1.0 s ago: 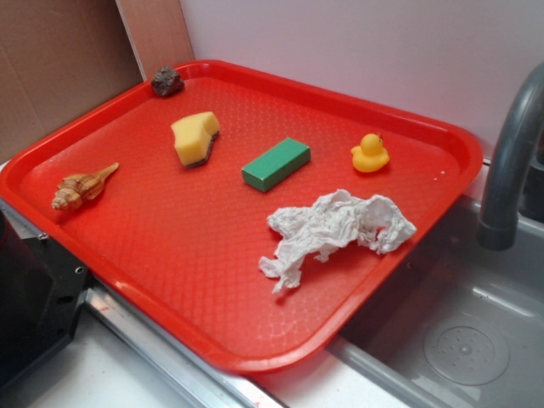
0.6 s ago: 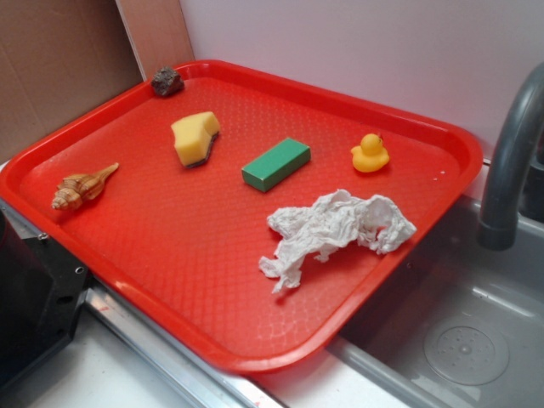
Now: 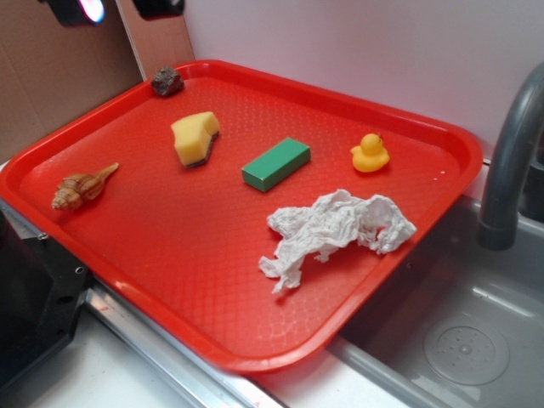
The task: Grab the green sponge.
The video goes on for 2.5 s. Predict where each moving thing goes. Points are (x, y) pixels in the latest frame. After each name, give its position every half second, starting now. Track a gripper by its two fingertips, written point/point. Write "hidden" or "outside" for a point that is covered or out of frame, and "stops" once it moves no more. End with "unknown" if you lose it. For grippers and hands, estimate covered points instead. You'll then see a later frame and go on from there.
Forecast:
yellow sponge with dark green pad: (196, 139) (195, 139) (190, 141) (176, 126) (123, 41) hidden
robot's right gripper: (100, 24)/(163, 18) (134, 76)/(198, 50) (169, 136)/(229, 124) (165, 164)/(211, 158) (139, 68)/(169, 67) outside

